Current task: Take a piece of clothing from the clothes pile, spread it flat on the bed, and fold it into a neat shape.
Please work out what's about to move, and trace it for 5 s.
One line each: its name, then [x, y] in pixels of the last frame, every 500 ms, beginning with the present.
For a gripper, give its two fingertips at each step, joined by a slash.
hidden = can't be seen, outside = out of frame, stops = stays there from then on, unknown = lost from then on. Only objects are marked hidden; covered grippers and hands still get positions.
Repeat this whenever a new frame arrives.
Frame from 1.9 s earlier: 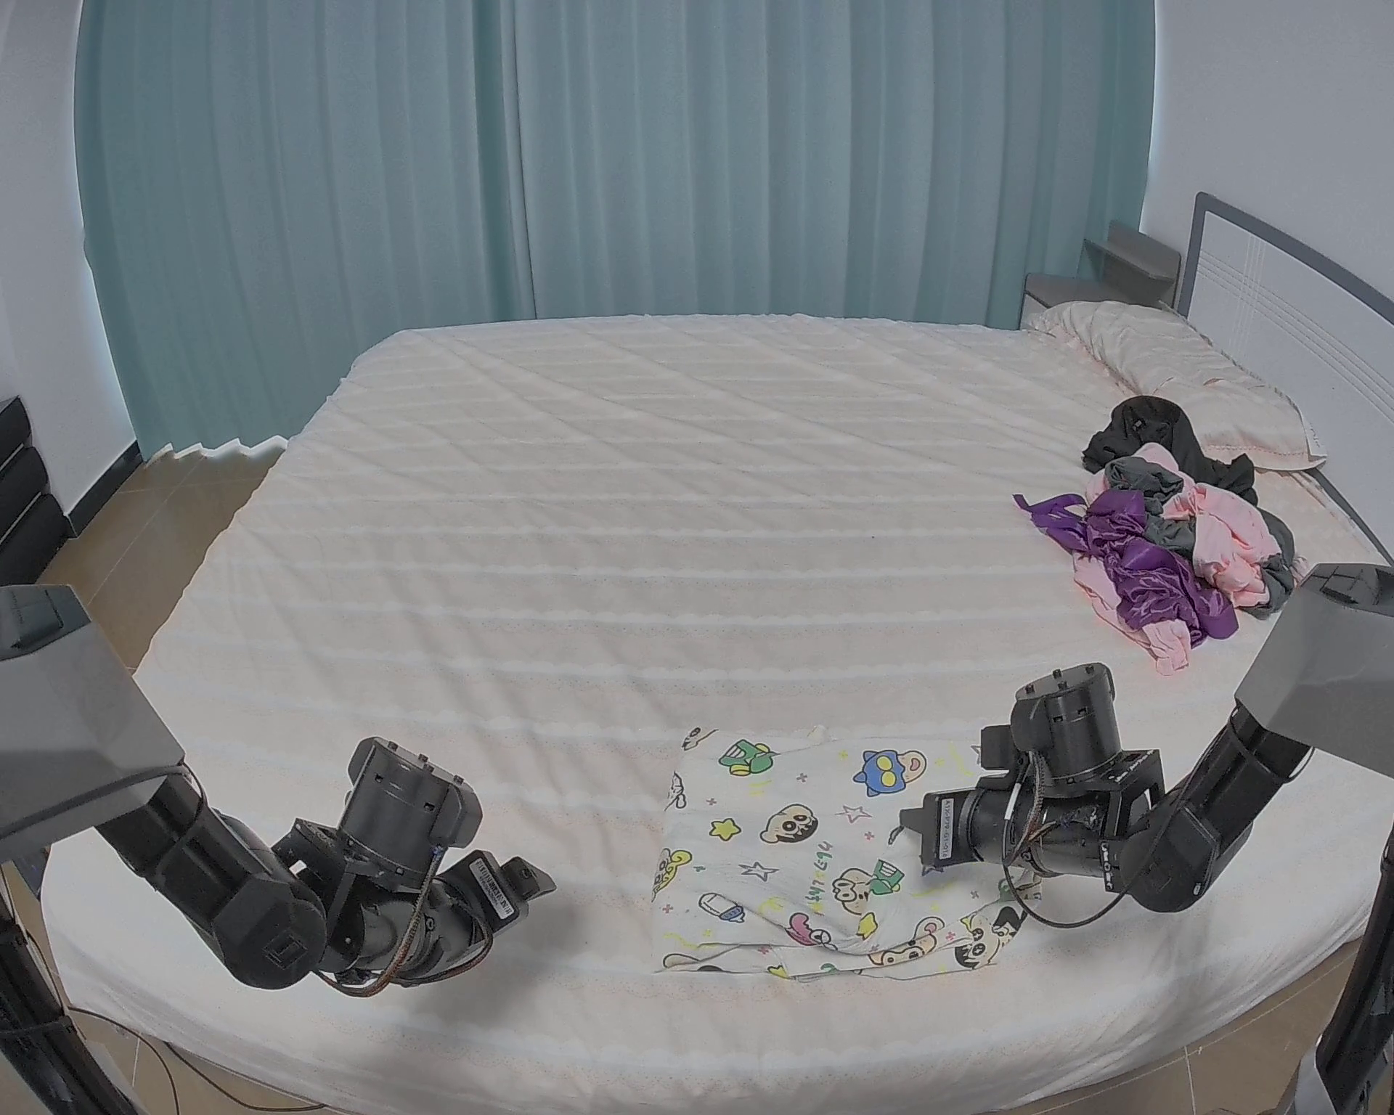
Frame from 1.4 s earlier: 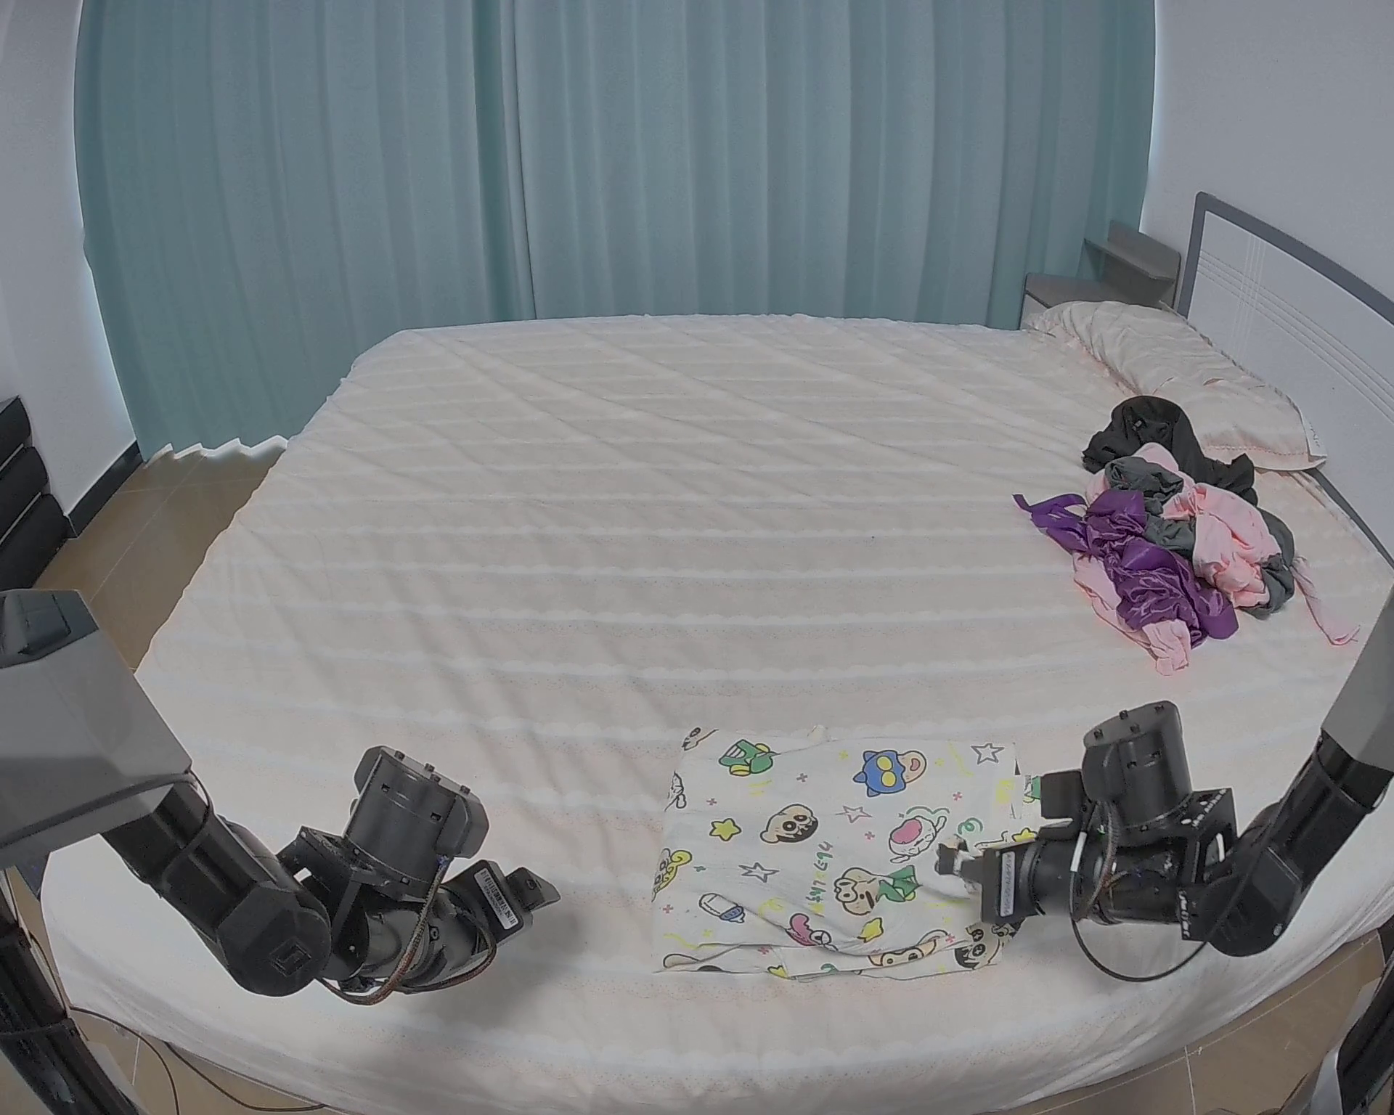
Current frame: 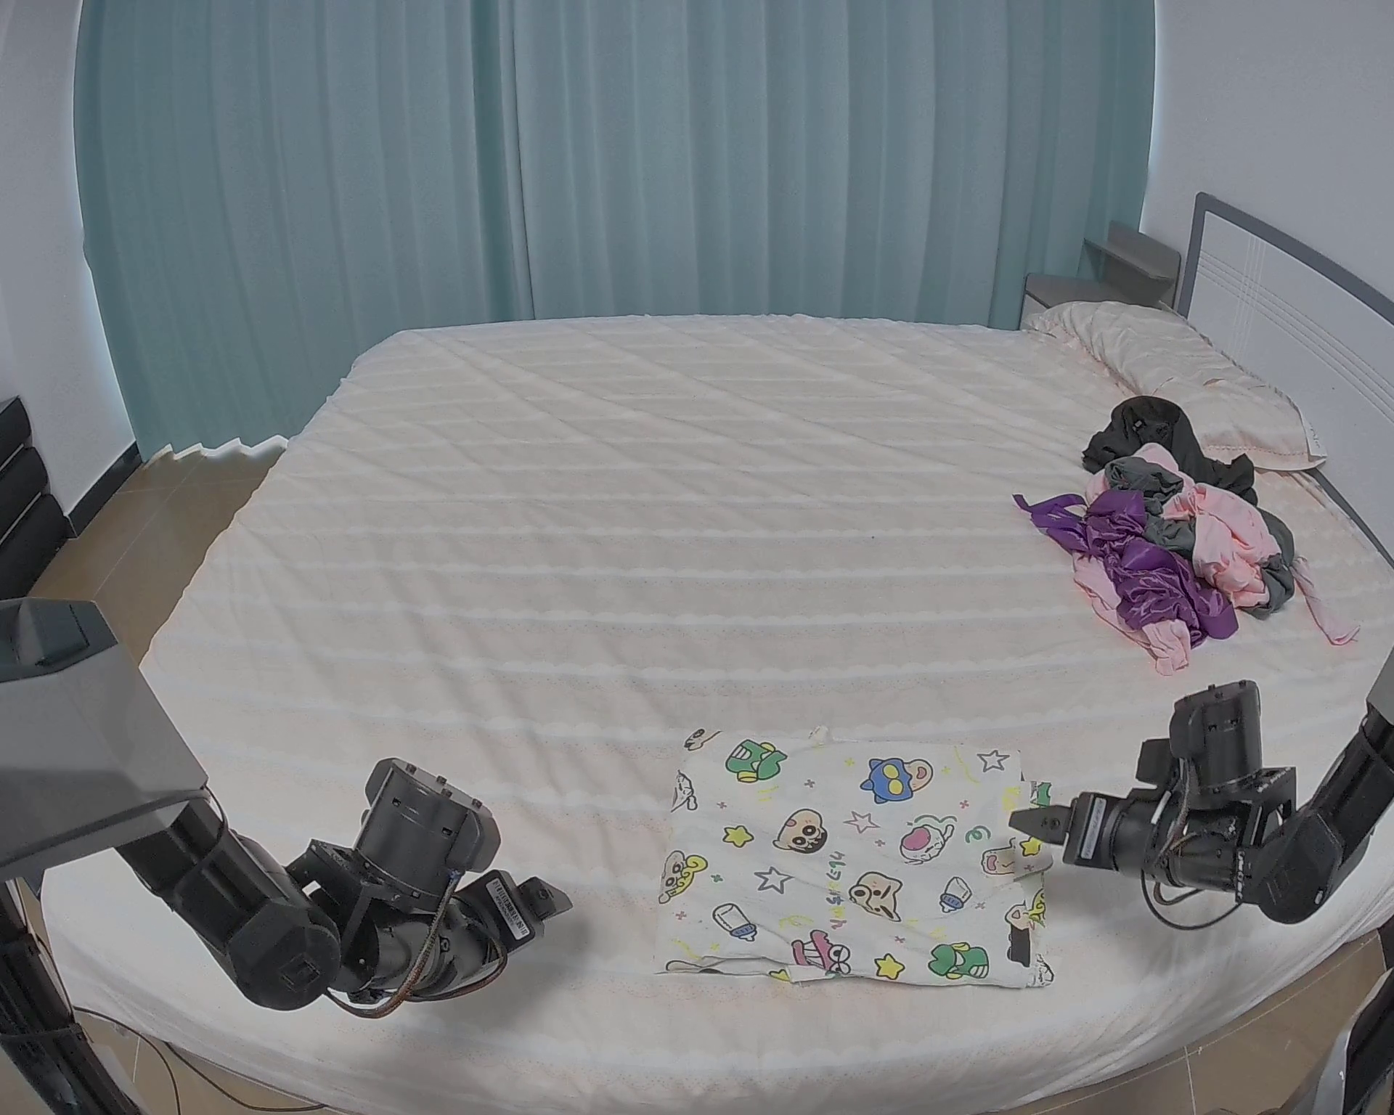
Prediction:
robot's left gripper: [466, 960]/[561, 905] [483, 962]/[576, 910] [483, 967]/[575, 916] [483, 968]/[576, 917] [485, 967]/[577, 915] [485, 968]/[577, 916] [492, 979]/[583, 929] [491, 983]/[583, 935] [492, 985]/[584, 936] [510, 948]/[604, 900] [587, 881]/[689, 853]
robot's right gripper: [1017, 822]/[1098, 836] [967, 748]/[1042, 779] [997, 770]/[1003, 773] [1013, 737]/[1016, 738] [995, 717]/[1057, 761] [997, 844]/[1072, 880] [975, 910]/[1051, 932] [1025, 939]/[1029, 941] [1043, 959]/[1047, 959] [1005, 934]/[1084, 944] [1001, 849]/[1068, 884]

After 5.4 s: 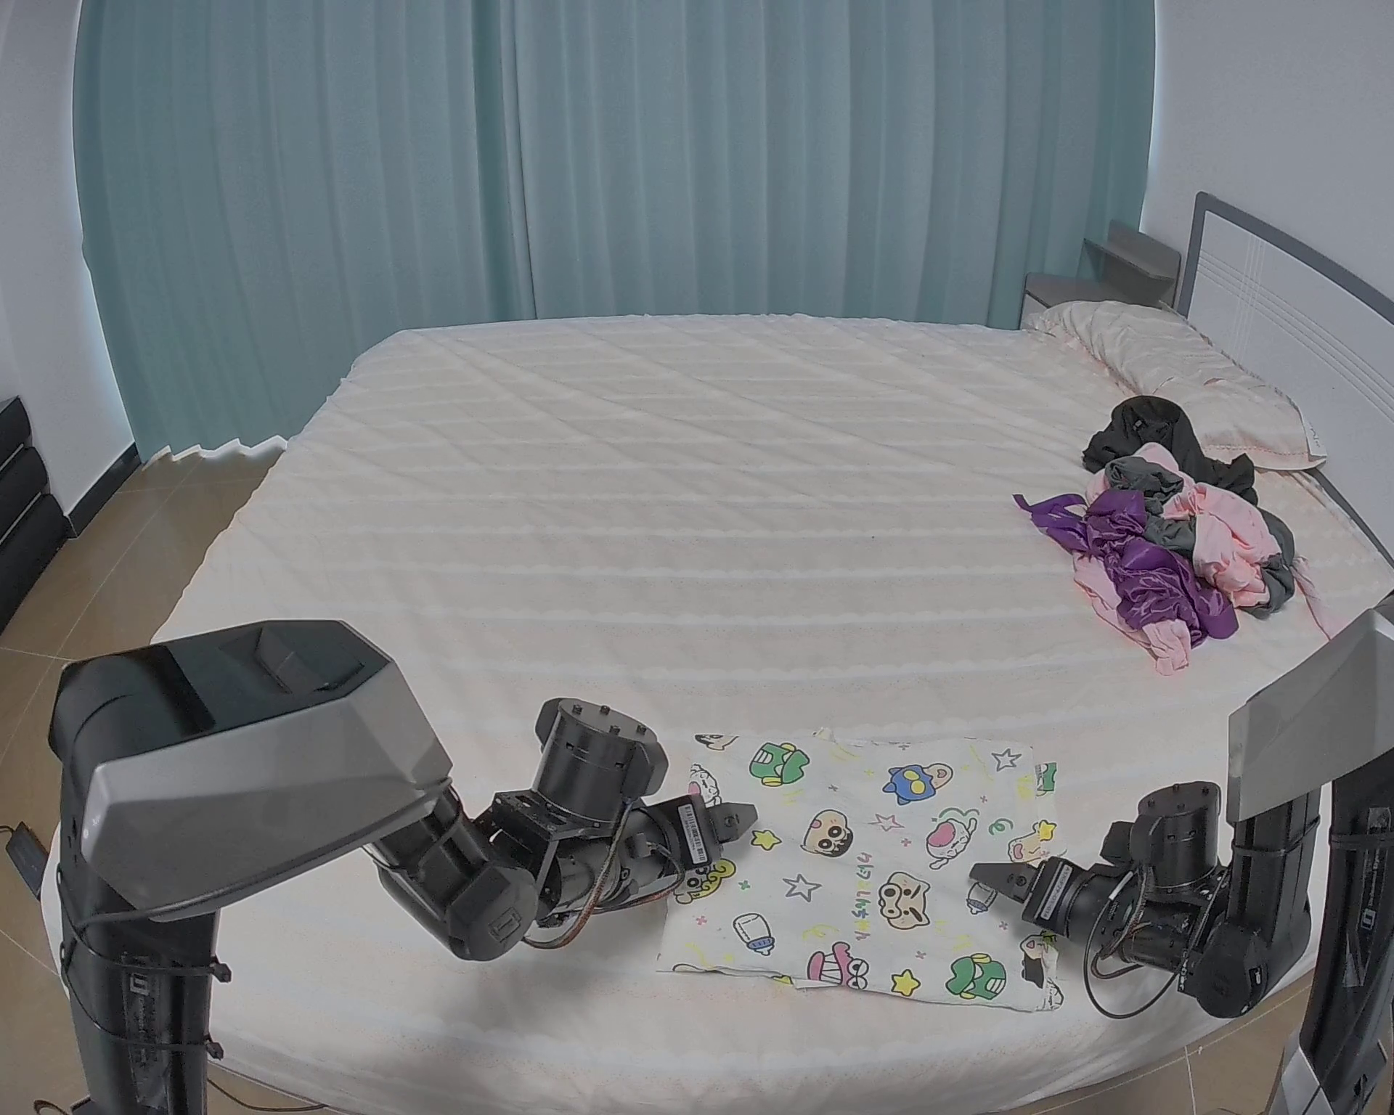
white cartoon-print shirt: [869, 867] [863, 867] [847, 867] [838, 866] [831, 864] [818, 862] [818, 861] [821, 866] stops
robot's left gripper: [647, 840]/[746, 814] [702, 837]/[734, 826] [698, 852]/[705, 849] [676, 844]/[683, 841] [666, 845]/[674, 841] [644, 847]/[652, 843] [643, 850]/[651, 847] [630, 853]/[661, 839] [586, 868]/[675, 830] [581, 857]/[668, 816] [582, 857]/[668, 816]
robot's right gripper: [978, 868]/[1043, 901] [963, 889]/[985, 900] [969, 885]/[972, 887] [972, 877]/[975, 880] [971, 874]/[974, 876] [969, 864]/[972, 867] [972, 853]/[975, 856] [973, 862]/[991, 875] [970, 891]/[1032, 919] [956, 948]/[1028, 959] [992, 955]/[998, 956]

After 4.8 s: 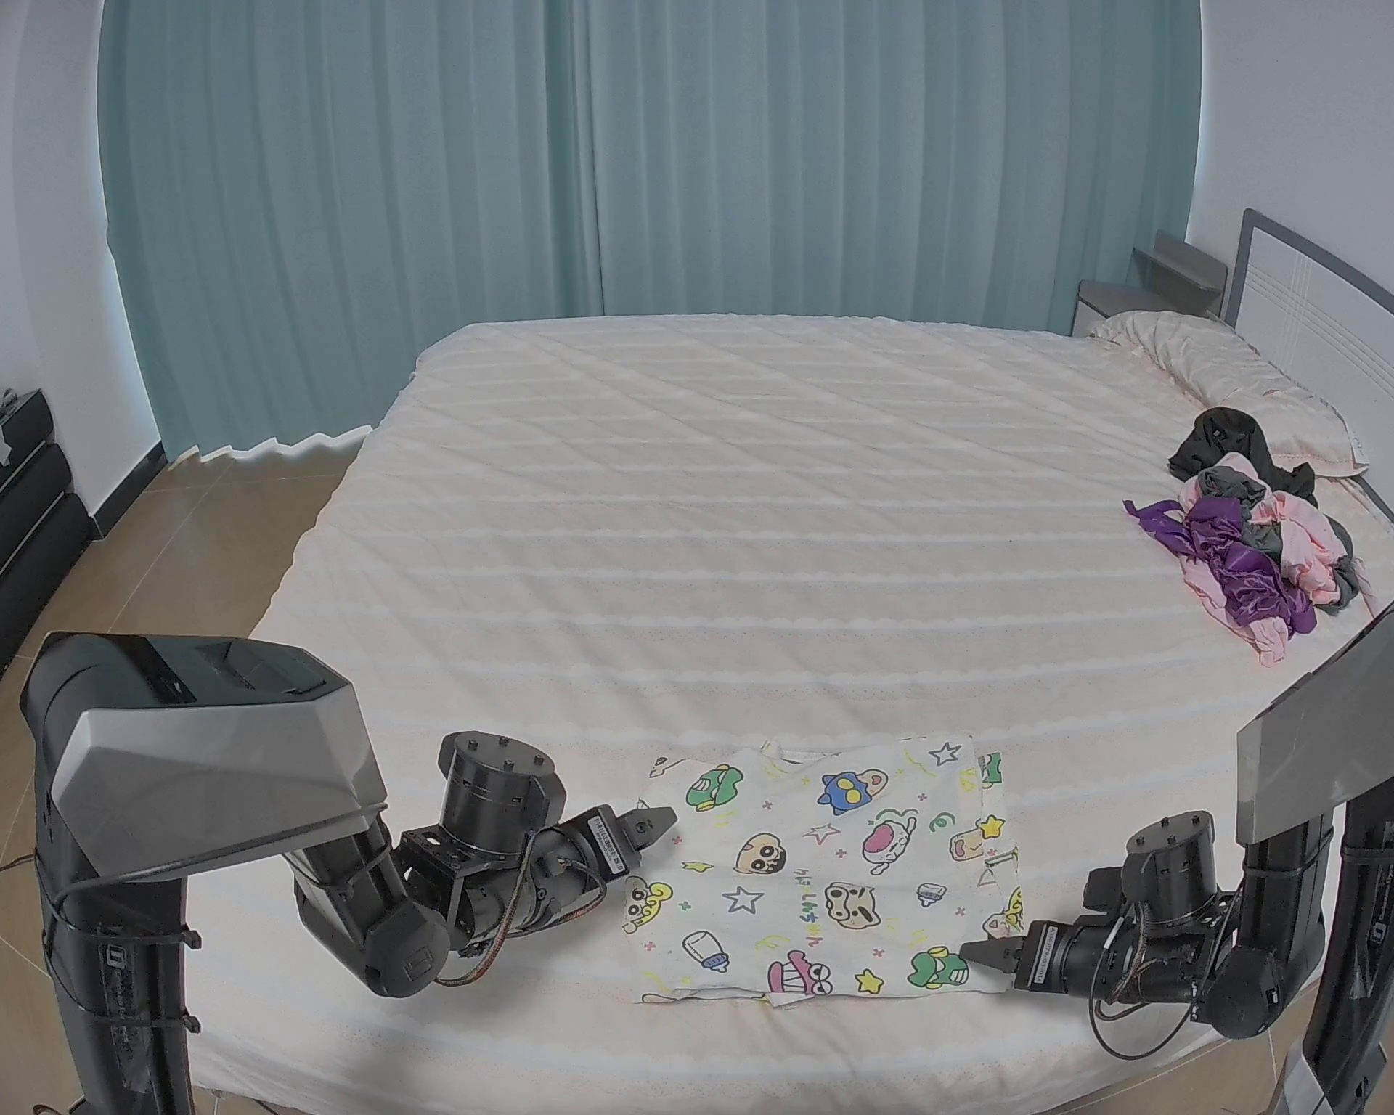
robot's left gripper: [581, 857]/[668, 816] [581, 856]/[668, 815] [569, 809]/[643, 749] [584, 760]/[662, 705] [599, 778]/[688, 751] [652, 771]/[655, 770] [631, 734]/[634, 733] [615, 742]/[620, 740] [523, 780]/[606, 739] [484, 824]/[561, 770] [484, 836]/[559, 780]
robot's right gripper: [965, 950]/[1018, 959] [1002, 964]/[1005, 964] [984, 950]/[1036, 955] [994, 875]/[1062, 894] [997, 876]/[1064, 900] [997, 874]/[1064, 898] [998, 871]/[1065, 896] [1007, 846]/[1069, 878] [1017, 788]/[1075, 826] [962, 679]/[1027, 726] [898, 686]/[970, 728]

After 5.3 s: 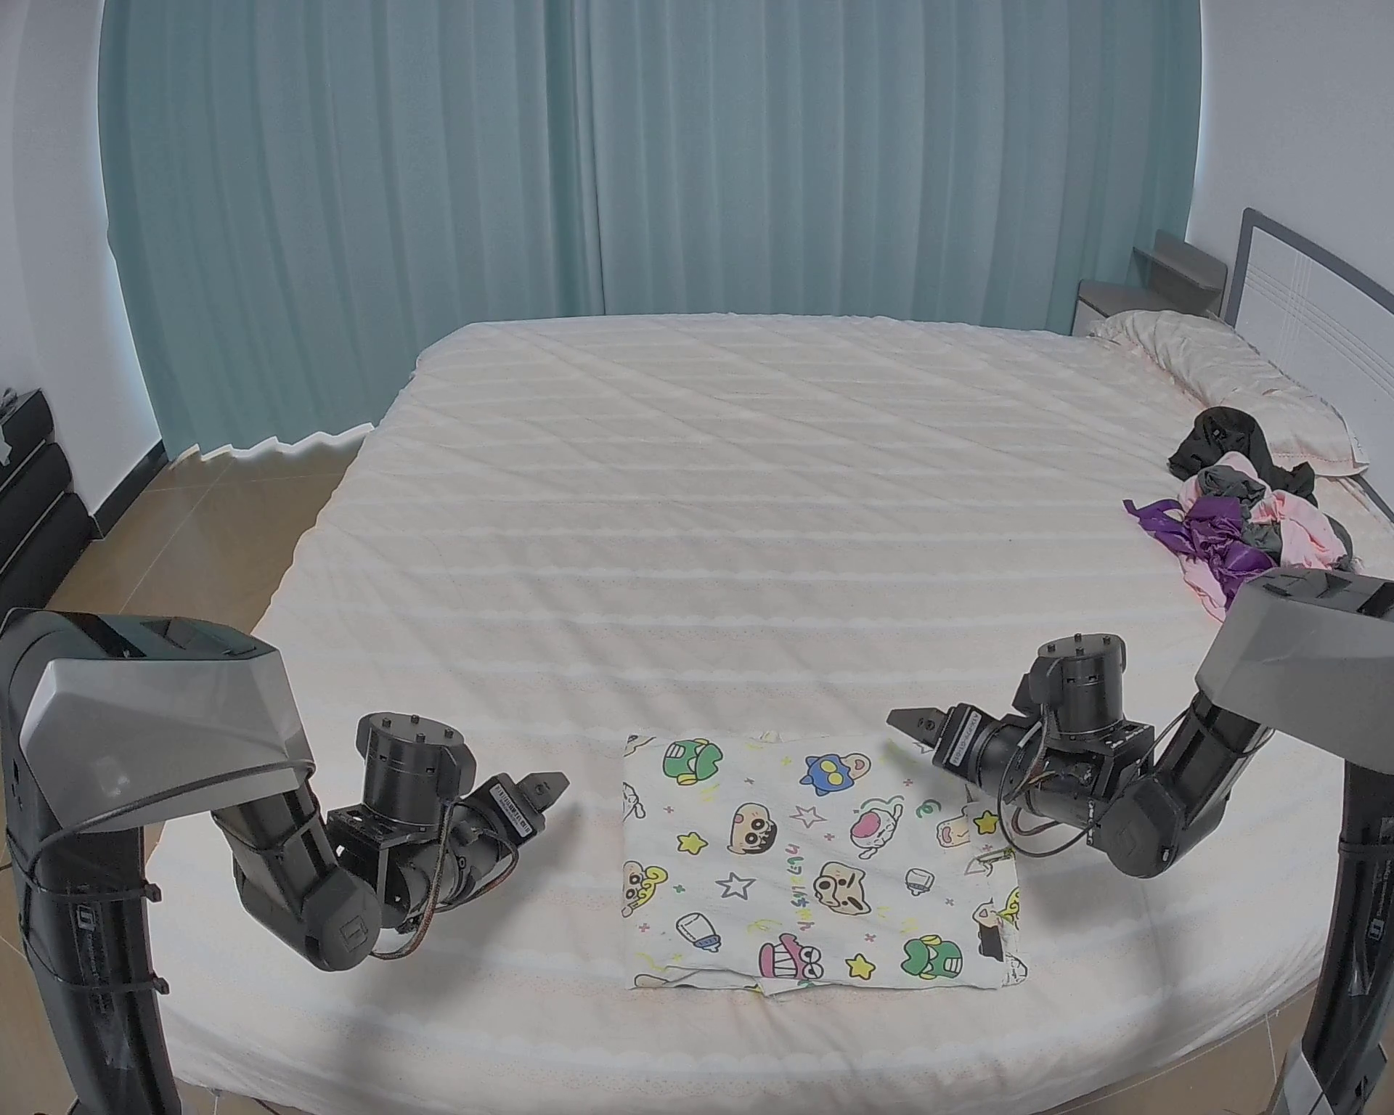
robot's left gripper: [485, 838]/[560, 782] [484, 838]/[560, 782] [484, 839]/[560, 784] [485, 839]/[560, 783] [471, 819]/[546, 761] [343, 716]/[423, 656] [121, 646]/[198, 578] [20, 751]/[90, 700] outside/[71, 902] [5, 913]/[84, 922] [71, 930]/[171, 988]
robot's right gripper: [895, 715]/[968, 755] [918, 739]/[945, 752] [948, 723]/[951, 724] [945, 706]/[962, 717] [994, 664]/[1058, 713] [1161, 664]/[1218, 715] [1274, 727]/[1319, 758] [1294, 915]/[1343, 897] [1318, 936]/[1377, 905] [1307, 951]/[1381, 902] [1280, 982]/[1352, 911]

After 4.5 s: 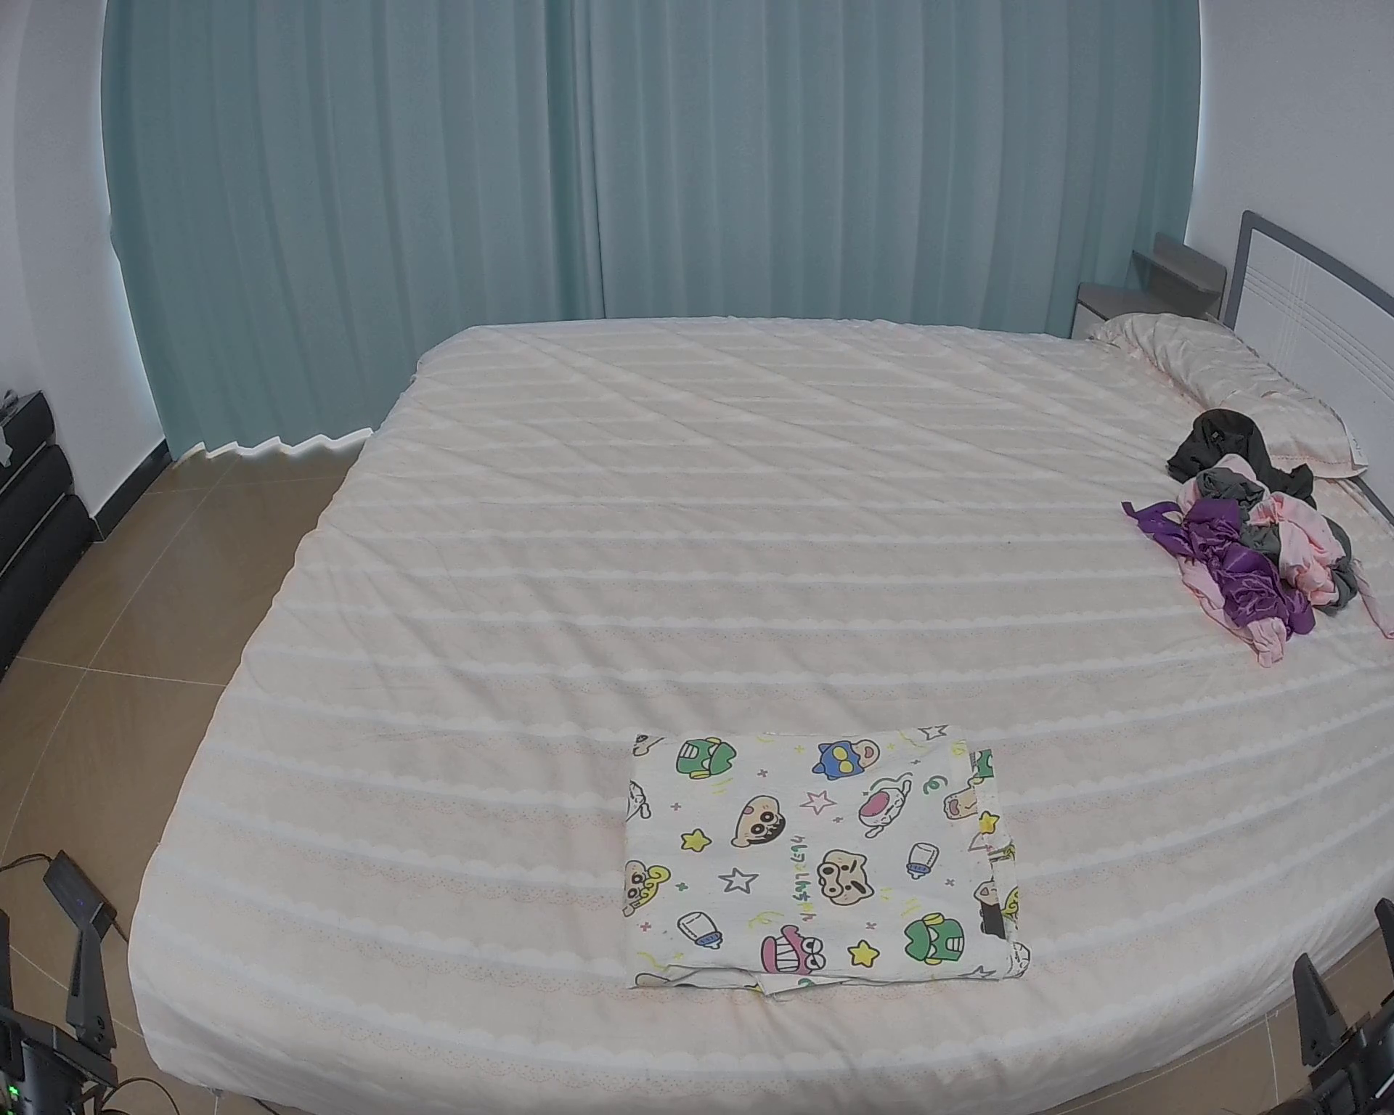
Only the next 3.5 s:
robot's left gripper: [5, 913]/[84, 922] [71, 930]/[171, 988] stops
robot's right gripper: [1307, 951]/[1381, 902] [1280, 982]/[1352, 911] [1290, 965]/[1369, 892] [1323, 926]/[1371, 901] [1300, 953]/[1376, 885] [1304, 945]/[1381, 888] [1306, 942]/[1381, 889] unknown

